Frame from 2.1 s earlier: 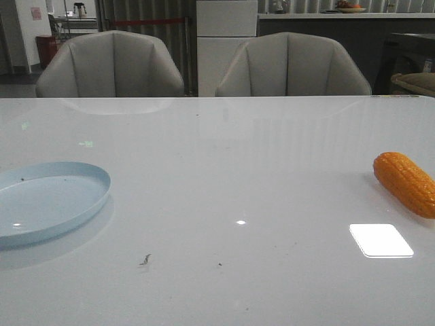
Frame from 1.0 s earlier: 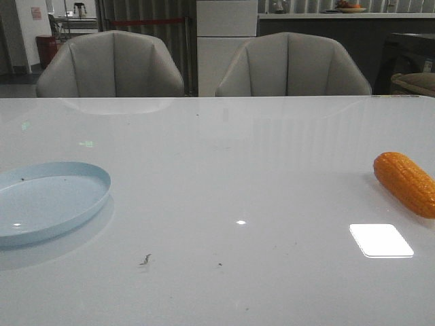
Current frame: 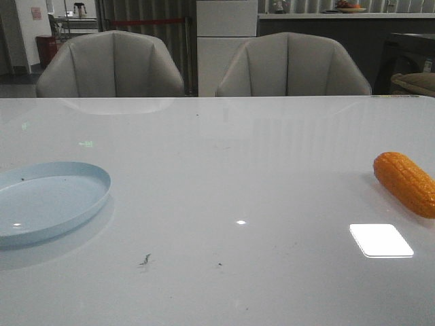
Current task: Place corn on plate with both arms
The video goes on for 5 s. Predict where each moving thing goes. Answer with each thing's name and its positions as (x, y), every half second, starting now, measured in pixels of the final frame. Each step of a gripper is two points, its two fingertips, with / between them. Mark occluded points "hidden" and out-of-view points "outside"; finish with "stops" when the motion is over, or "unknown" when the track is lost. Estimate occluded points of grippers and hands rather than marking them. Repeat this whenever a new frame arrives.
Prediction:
light blue plate: (34, 204) (34, 204) (34, 204) (34, 204) (34, 204) (34, 204) (32, 203) (45, 170) (92, 83) (198, 111) (234, 176)
robot's left gripper: outside outside outside outside outside outside outside outside (34, 101)/(41, 97) (147, 108)/(154, 104) (179, 196)/(187, 193)

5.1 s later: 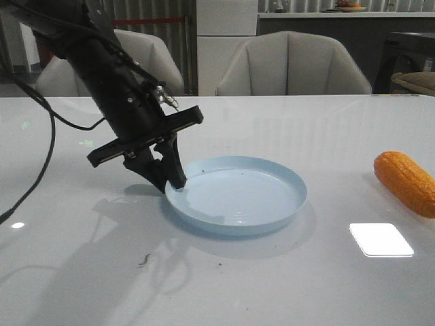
orange corn cob: (411, 185) (411, 185) (411, 185) (411, 185) (411, 185) (411, 185) (411, 185) (406, 176) (359, 135) (270, 116) (239, 170)
robot's left gripper: (175, 205)/(186, 201) (165, 173)/(190, 165) outside outside outside outside outside outside stops
robot's right gripper: outside outside outside outside outside outside (398, 142)/outside (394, 169)/(428, 166) (359, 101)/(390, 97) (242, 85)/(271, 78) (223, 151)/(251, 141)

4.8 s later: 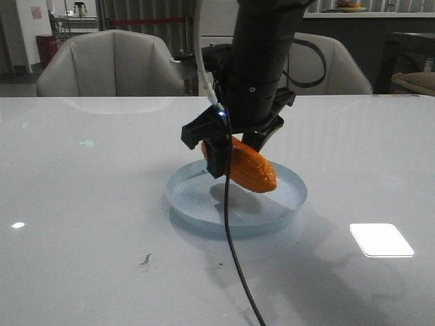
orange corn cob: (239, 164) (239, 182) stops
robot's right gripper: (222, 139)/(250, 130) (217, 148)/(252, 137) outside outside outside stops

